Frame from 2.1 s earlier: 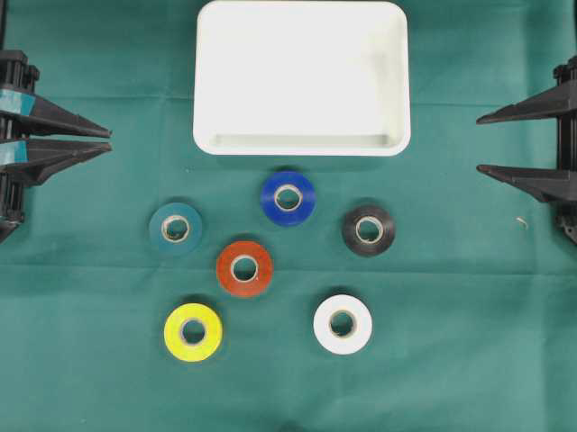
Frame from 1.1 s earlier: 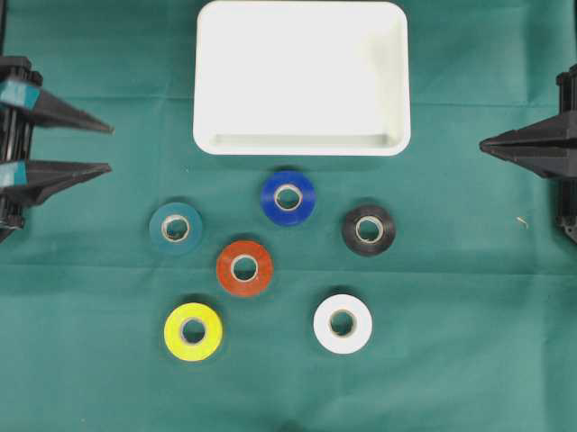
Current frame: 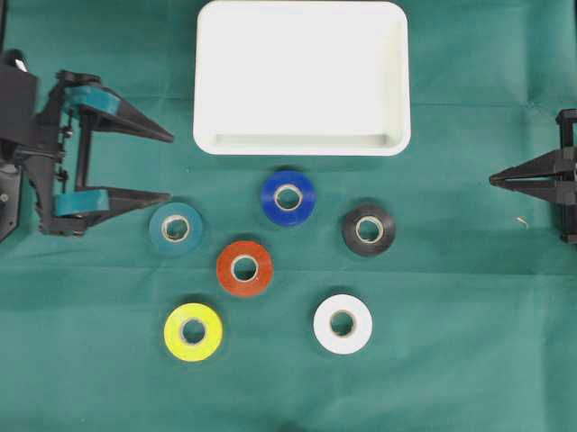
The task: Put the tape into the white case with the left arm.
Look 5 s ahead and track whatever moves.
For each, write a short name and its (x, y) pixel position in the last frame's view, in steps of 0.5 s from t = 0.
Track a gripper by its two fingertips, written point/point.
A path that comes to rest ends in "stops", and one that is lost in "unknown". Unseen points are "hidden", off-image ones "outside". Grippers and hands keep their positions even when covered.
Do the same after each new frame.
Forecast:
yellow tape roll: (193, 332) (193, 332) (193, 332) (193, 332) (193, 332) (193, 332) (193, 332) (193, 332) (193, 332) (190, 329) (210, 343)
robot's left gripper: (170, 131)/(163, 206) (195, 149)/(190, 218) (217, 161)/(212, 228) (217, 176)/(210, 244) (213, 232)/(194, 299) (207, 269)/(182, 332) (209, 274)/(185, 334) (220, 287)/(195, 347) (213, 285)/(190, 341) (204, 306)/(198, 320) (222, 315)/(216, 331)

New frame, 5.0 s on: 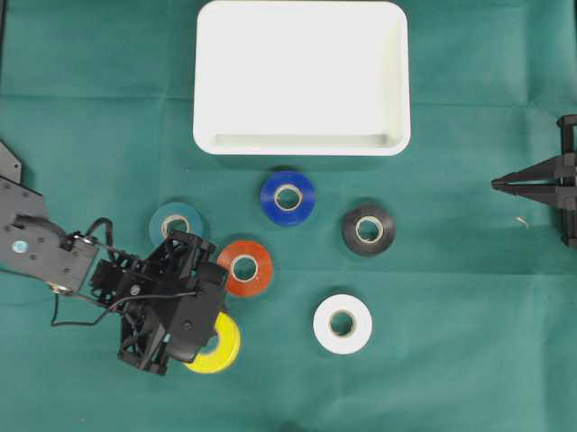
yellow tape roll: (210, 343) (215, 330) (254, 216) (279, 162) (294, 132) (299, 116) (303, 111) stops
robot's left gripper: (222, 316)/(216, 331) (227, 303)/(221, 320) (258, 188)/(258, 204) (284, 135)/(285, 150) (301, 101)/(301, 116) (303, 90)/(304, 106) (296, 68)/(299, 124) (283, 92)/(281, 154) (273, 163)/(264, 227) (245, 204)/(229, 269) (241, 209)/(226, 274)

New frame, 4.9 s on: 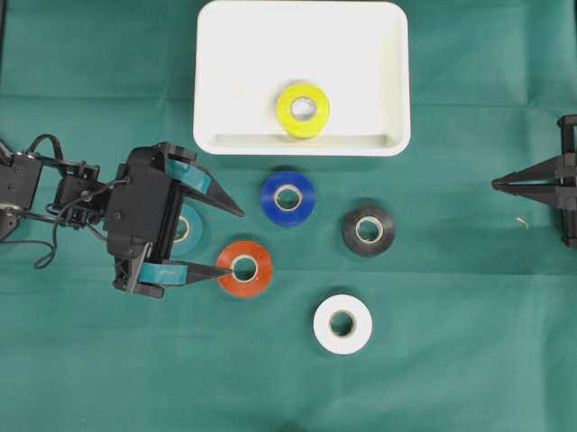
teal tape roll: (176, 229) (176, 229) (176, 229) (176, 229) (176, 229) (176, 229) (178, 229) (183, 228) (189, 229) (195, 229) (232, 169)
robot's left gripper: (241, 208)/(226, 274) (225, 221)/(208, 283) (193, 229)/(176, 288) (188, 203)/(179, 259) (185, 192)/(179, 245) (190, 177)/(184, 229) (192, 178)/(186, 229) (194, 196)/(193, 210) (196, 206)/(194, 220) (203, 204)/(201, 220) (237, 142)/(237, 157)

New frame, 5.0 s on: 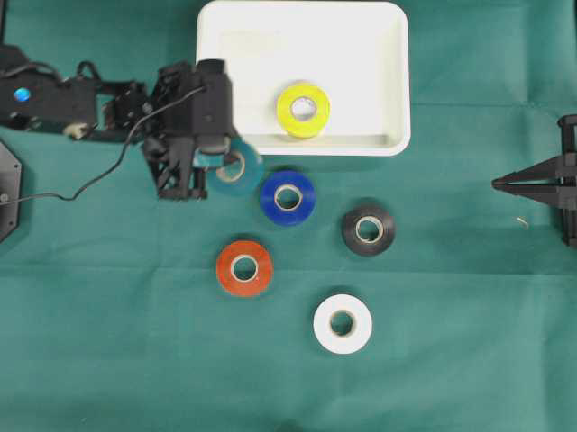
teal tape roll: (233, 167) (254, 104) (255, 102) (252, 110) stops
robot's left gripper: (238, 141)/(238, 156) (257, 77)/(259, 92) (256, 75)/(258, 89) (246, 73)/(250, 125) (253, 87)/(254, 144) (246, 129)/(238, 191) (207, 133)/(202, 198) (183, 138)/(178, 202) (184, 139)/(179, 203) (227, 152)/(221, 215) (265, 155)/(259, 217)

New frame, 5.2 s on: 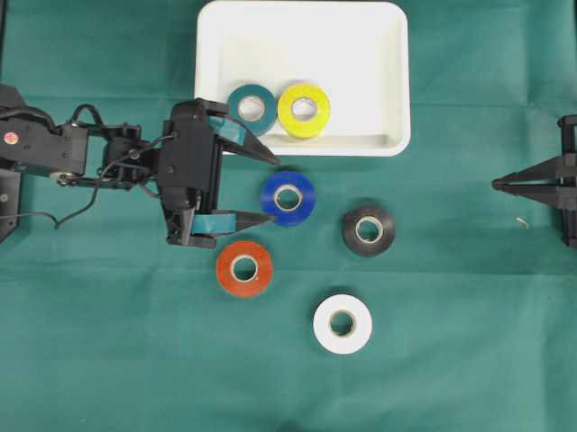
blue tape roll: (288, 198) (288, 198) (288, 198) (288, 198) (288, 198) (288, 198) (288, 199) (288, 200) (286, 199) (286, 187) (287, 175)
robot's left gripper: (275, 157)/(269, 218) (281, 162)/(275, 222) (287, 171)/(281, 227) (292, 161)/(288, 215) (296, 166)/(290, 218) (301, 167)/(291, 218) (302, 162)/(292, 209) (292, 172)/(286, 199) (291, 178)/(287, 194) (294, 209)/(289, 224) (298, 194)/(293, 210)

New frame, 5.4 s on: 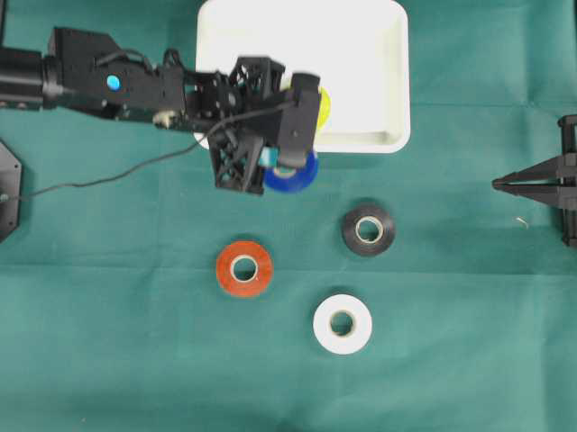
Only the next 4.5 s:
blue tape roll: (288, 165) (298, 102) (307, 68) (313, 61) stops
robot's left gripper: (297, 134)/(294, 151) (306, 67)/(306, 83) (308, 34)/(308, 51) (309, 16)/(309, 67) (295, 48)/(293, 100) (273, 131)/(265, 186) (234, 156)/(225, 214) (179, 149)/(172, 208) (179, 151)/(172, 210) (214, 168)/(205, 226)

